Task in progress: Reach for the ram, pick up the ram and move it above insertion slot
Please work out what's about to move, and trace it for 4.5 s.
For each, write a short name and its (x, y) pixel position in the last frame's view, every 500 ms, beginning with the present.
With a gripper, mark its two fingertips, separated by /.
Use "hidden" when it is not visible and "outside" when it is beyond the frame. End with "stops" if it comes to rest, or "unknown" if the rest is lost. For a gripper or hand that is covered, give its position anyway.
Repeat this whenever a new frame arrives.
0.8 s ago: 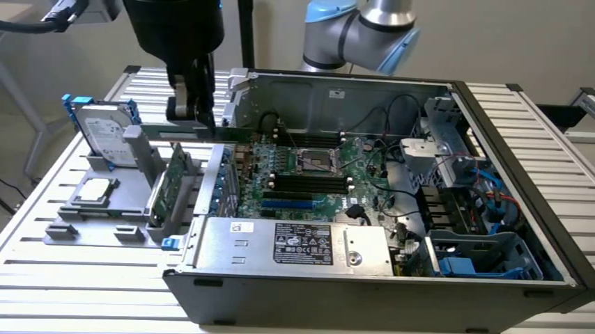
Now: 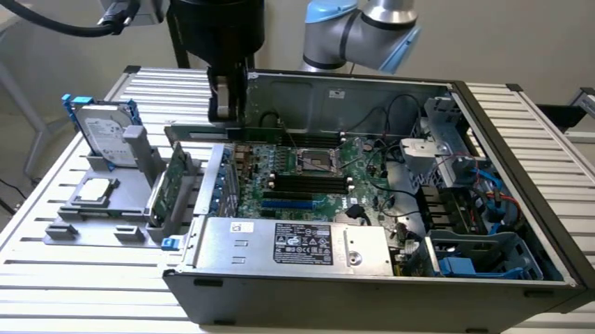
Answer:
green RAM module: (221, 135) (243, 134) (263, 133) (278, 130) (288, 126) (294, 122) (299, 118) (305, 115) (310, 113) (314, 112)
gripper: (250, 135)/(250, 137) (268, 135)/(268, 137) (286, 134)/(286, 136) (299, 132)/(300, 134) (306, 127)/(306, 129) (311, 122)/(311, 124) (315, 118)/(316, 120) (320, 115)/(320, 116) (326, 113)/(327, 115) (328, 113)/(329, 115)

